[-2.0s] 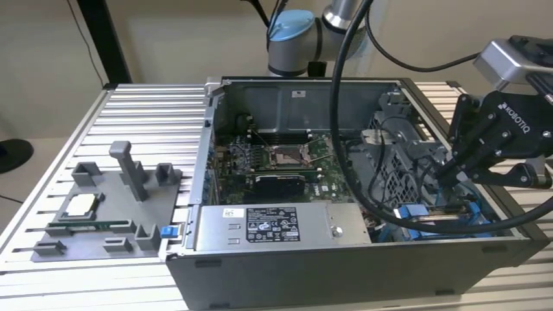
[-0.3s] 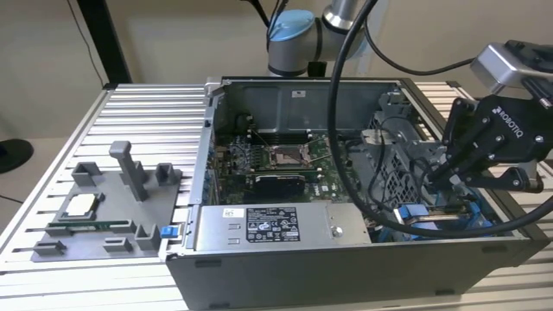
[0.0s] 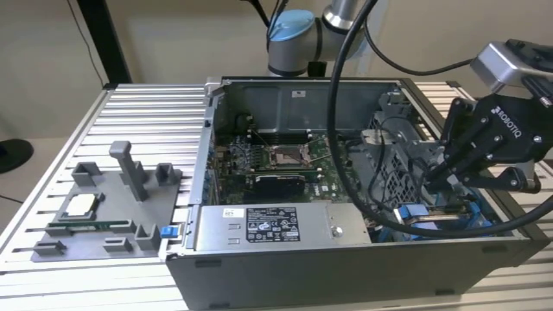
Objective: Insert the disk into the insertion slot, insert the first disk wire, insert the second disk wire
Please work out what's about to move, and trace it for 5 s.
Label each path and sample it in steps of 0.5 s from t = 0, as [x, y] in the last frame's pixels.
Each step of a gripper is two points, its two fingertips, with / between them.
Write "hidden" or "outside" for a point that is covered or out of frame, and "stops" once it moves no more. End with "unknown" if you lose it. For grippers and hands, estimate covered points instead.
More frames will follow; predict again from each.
gripper: [436, 183]/[436, 183] [431, 183]/[431, 183] [428, 184]/[428, 184] [427, 187]/[427, 187] [431, 189]/[431, 189] [437, 190]/[437, 190] [437, 193]/[437, 193] [438, 196]/[438, 196] [439, 198]/[439, 198] stops

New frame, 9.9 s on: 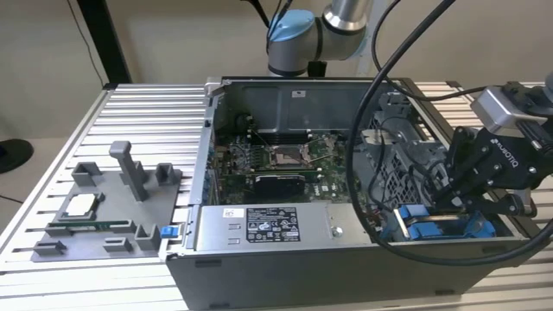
gripper: [441, 203]/[441, 203] [442, 183]/[456, 209] [443, 158]/[475, 213] [444, 157]/[476, 212] [445, 157]/[477, 212] [447, 157]/[480, 212] [447, 157]/[480, 212] [455, 188]/[455, 188] [456, 187]/[456, 187] [455, 187]/[455, 187] [451, 189]/[451, 189]

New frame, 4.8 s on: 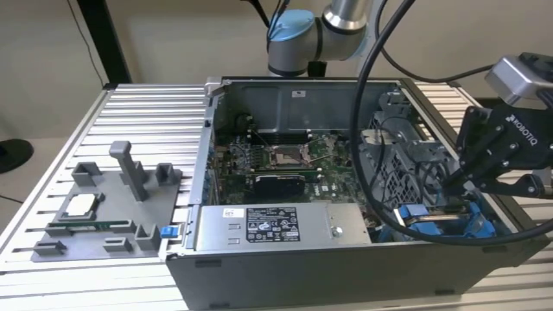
gripper: [452, 188]/[452, 188] [449, 191]/[449, 191] [446, 195]/[446, 195] [443, 199]/[443, 199] [442, 200]/[442, 200] [443, 199]/[443, 199] [444, 200]/[444, 200] [442, 202]/[442, 202] [442, 202]/[442, 202] [442, 202]/[442, 202] [445, 198]/[445, 198]

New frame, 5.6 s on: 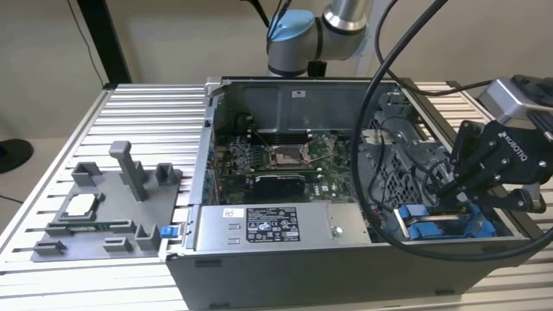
gripper: [446, 199]/[446, 199] [445, 198]/[445, 198] [444, 198]/[444, 198] [445, 199]/[445, 199] [444, 200]/[444, 200] [443, 202]/[443, 202] [442, 203]/[442, 203] [441, 204]/[441, 204] [437, 173]/[463, 227] [442, 165]/[470, 220] [448, 155]/[477, 211]

